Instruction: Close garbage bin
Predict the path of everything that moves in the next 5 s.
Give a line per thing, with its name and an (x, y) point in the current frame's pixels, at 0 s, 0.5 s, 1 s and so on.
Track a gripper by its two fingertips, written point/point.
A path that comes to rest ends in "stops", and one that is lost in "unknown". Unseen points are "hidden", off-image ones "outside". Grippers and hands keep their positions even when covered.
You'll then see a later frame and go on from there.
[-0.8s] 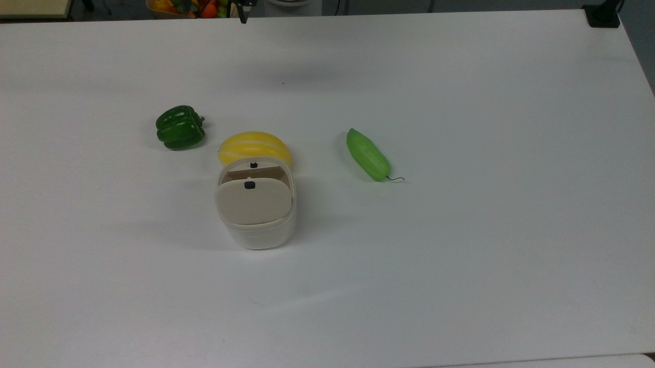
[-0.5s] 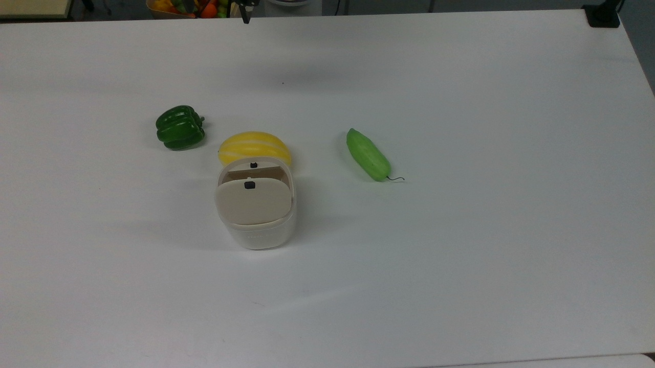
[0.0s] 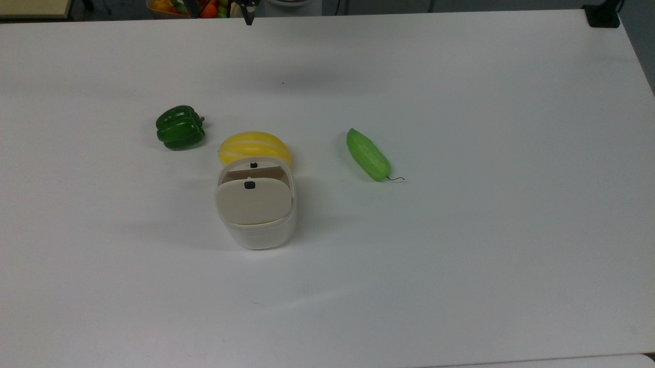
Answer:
gripper: (200, 15)/(250, 22) (205, 18)/(243, 22) (221, 36)/(222, 36) (206, 53)/(207, 53) (198, 111)/(199, 111) (213, 168)/(214, 168) (221, 208)/(221, 208) (251, 208)/(251, 208) (263, 189)/(264, 189) (265, 179)/(265, 179) (259, 180)/(259, 180)

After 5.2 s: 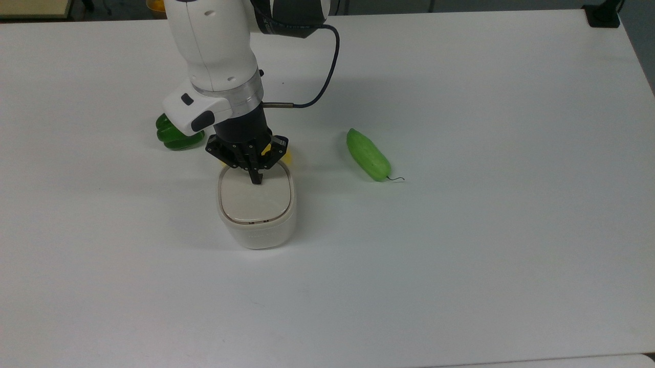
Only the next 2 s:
gripper: (260, 181)/(260, 181) (259, 181)/(259, 181) (248, 132)/(249, 132) (241, 61)/(242, 61) (219, 22)/(256, 22)

